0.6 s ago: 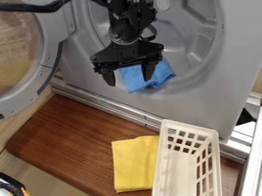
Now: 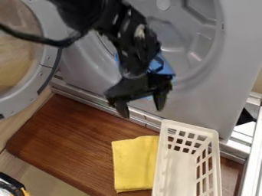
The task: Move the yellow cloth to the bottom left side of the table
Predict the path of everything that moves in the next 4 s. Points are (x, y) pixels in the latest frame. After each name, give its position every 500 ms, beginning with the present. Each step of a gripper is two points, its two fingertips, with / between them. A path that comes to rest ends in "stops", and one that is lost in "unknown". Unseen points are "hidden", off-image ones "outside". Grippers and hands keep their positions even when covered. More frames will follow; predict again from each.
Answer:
yellow cloth: (137, 164) (137, 164) (137, 164) (137, 164) (136, 163) (127, 159) (113, 151) (99, 144) (90, 139)
white plastic basket: (187, 166) (187, 166) (187, 166) (188, 165) (188, 164) (184, 162) (180, 160) (175, 158) (173, 157)
black robot gripper: (126, 118)/(160, 110) (121, 139)/(154, 130) (117, 160)/(147, 150) (118, 170)/(146, 161) (120, 172)/(147, 164) (109, 166)/(136, 157) (91, 157)/(117, 146) (73, 148)/(99, 136) (63, 143)/(88, 129)

